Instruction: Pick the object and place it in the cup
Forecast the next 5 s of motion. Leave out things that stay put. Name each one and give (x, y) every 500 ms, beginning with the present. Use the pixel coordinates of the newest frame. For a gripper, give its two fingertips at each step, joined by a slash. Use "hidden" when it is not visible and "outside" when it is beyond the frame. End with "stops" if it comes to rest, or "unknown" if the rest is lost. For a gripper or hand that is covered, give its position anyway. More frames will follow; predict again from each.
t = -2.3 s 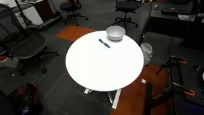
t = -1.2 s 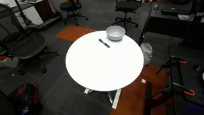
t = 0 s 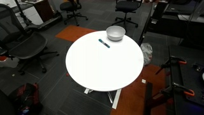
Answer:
gripper: (157, 20)/(152, 27) (143, 23)/(135, 30) (130, 26)/(122, 33) (119, 28)/(111, 34) (113, 32)/(105, 38) (111, 35)/(103, 41) (111, 38)/(103, 43) (109, 38)/(101, 43) (107, 40)/(99, 44) (107, 40)/(99, 44) (105, 41)/(99, 45)

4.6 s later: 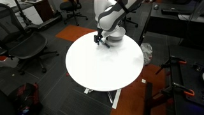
teal marker: (104, 43) (104, 44) (103, 44) (102, 42) (102, 36) (106, 29) (110, 27) (114, 28) (114, 32) (114, 34) (114, 34)
gripper: (107, 40)/(99, 45) (105, 42)/(100, 45) (103, 43)/(102, 44) (102, 41)/(101, 42) (101, 35)/(100, 36) (106, 27)/(104, 28) (110, 26)/(108, 26) (114, 26)/(112, 26) (117, 26)/(112, 27) (120, 22)/(110, 24) (124, 17)/(114, 19)

